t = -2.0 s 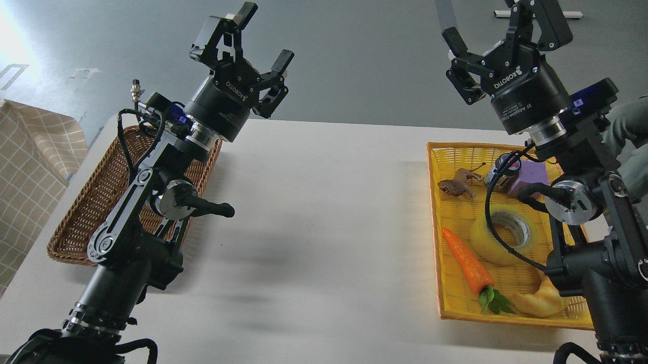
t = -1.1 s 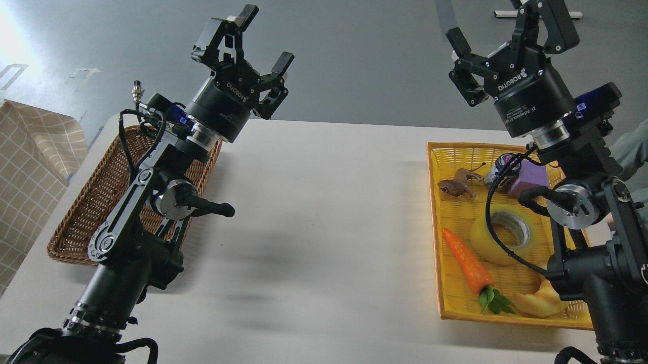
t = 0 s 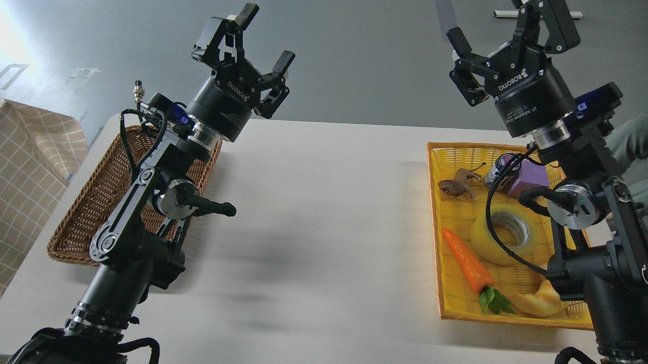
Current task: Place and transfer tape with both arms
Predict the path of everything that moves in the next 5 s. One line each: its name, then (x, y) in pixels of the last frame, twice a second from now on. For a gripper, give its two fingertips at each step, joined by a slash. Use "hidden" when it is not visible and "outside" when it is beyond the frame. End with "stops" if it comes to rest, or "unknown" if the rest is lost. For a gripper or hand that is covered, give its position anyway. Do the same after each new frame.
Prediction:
robot's left gripper: (252, 6)/(287, 50) (252, 6)/(287, 49) (252, 6)/(288, 49) (256, 1)/(291, 45) outside/(285, 29) stops
robot's right gripper: outside/(455, 26) outside/(457, 25) outside/(456, 27) outside/(468, 22) outside/(479, 38) (515, 28)/(519, 62) (534, 67)/(554, 91) outside/(624, 36) (578, 87)/(607, 104) (530, 157)/(570, 162) (529, 190)/(568, 197)

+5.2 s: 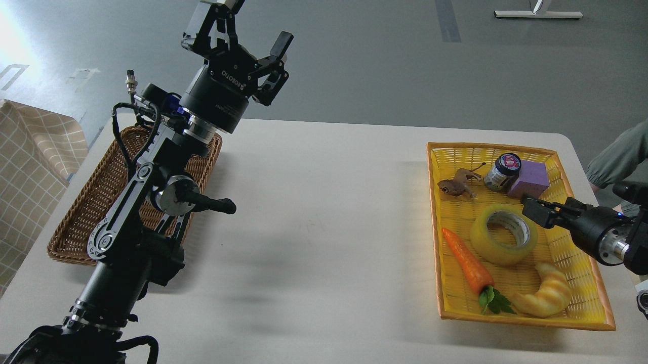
yellow tape roll: (503, 235) (503, 235) (503, 235) (503, 235) (503, 235) (504, 232) (505, 218) (480, 157) (431, 122) (352, 153) (332, 191)
robot's right gripper: (526, 194)/(566, 200) (512, 209)/(552, 212) (507, 218)/(545, 220) (507, 221)/(540, 222) (510, 226)/(532, 226) (519, 227)/(526, 228) (524, 219)/(530, 219) (530, 142)/(535, 142) (445, 115)/(449, 114) (351, 141)/(354, 139) (342, 181)/(346, 180)

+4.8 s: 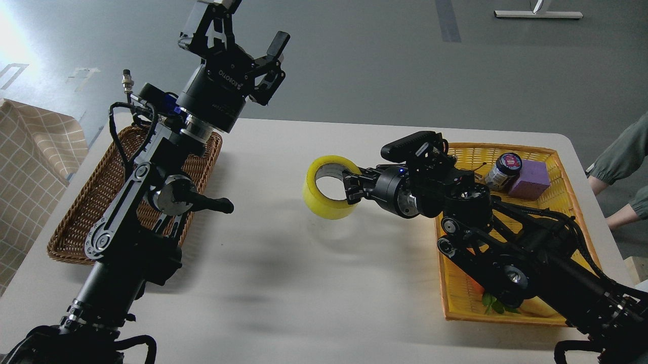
yellow tape roll: (333, 187) (328, 201) (330, 211) (338, 215) stops
robot's left gripper: outside/(282, 31) outside/(279, 28) outside/(275, 26) outside/(271, 26) outside/(260, 24) outside/(262, 30) outside/(263, 37) (238, 12)/(272, 54) (250, 11)/(272, 51) (325, 43)/(316, 75) (344, 111)/(310, 106)
robot's right gripper: (346, 174)/(349, 173) (334, 193)/(338, 192) (336, 200)/(348, 196) (335, 196)/(363, 187) (328, 108)/(368, 106) (373, 42)/(390, 72) outside/(440, 27) outside/(512, 8) outside outside outside

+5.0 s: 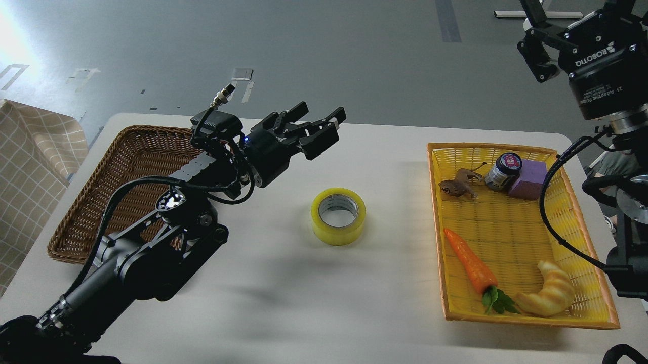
robot's left gripper: (343, 111)/(308, 106) (326, 164)/(292, 150) (326, 190)/(294, 176) (344, 191)/(311, 180) (347, 198)/(314, 183) (340, 202)/(307, 187) (334, 205)/(304, 191) (329, 205)/(310, 196) (329, 199)/(311, 189) (324, 204)/(310, 196) (319, 208)/(319, 208)
robot's right gripper: outside outside outside outside outside outside outside outside outside outside/(578, 2) outside/(578, 13)

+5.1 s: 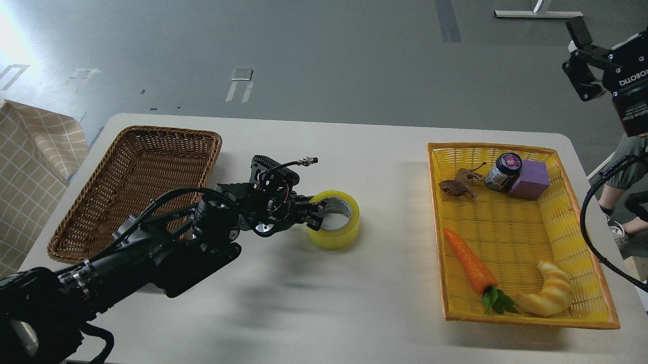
yellow tape roll: (333, 219) (323, 191) (272, 124) (193, 121) (144, 162) (135, 181) (140, 187) (146, 193) stops
robot's left gripper: (319, 208)/(319, 208) (318, 187)/(318, 187) (269, 110)/(269, 110) (176, 99)/(176, 99) (127, 154)/(127, 154) (118, 171)/(118, 171) (128, 177)/(116, 173) (140, 172)/(111, 164) (189, 107)/(159, 113) (228, 20)/(221, 52) outside/(296, 29)
robot's right gripper: outside/(578, 14) outside/(576, 17) outside/(576, 14) outside/(571, 17) outside/(566, 19) outside/(568, 18) outside/(568, 18) outside/(566, 27) outside/(565, 25) outside/(564, 28) outside/(559, 29)

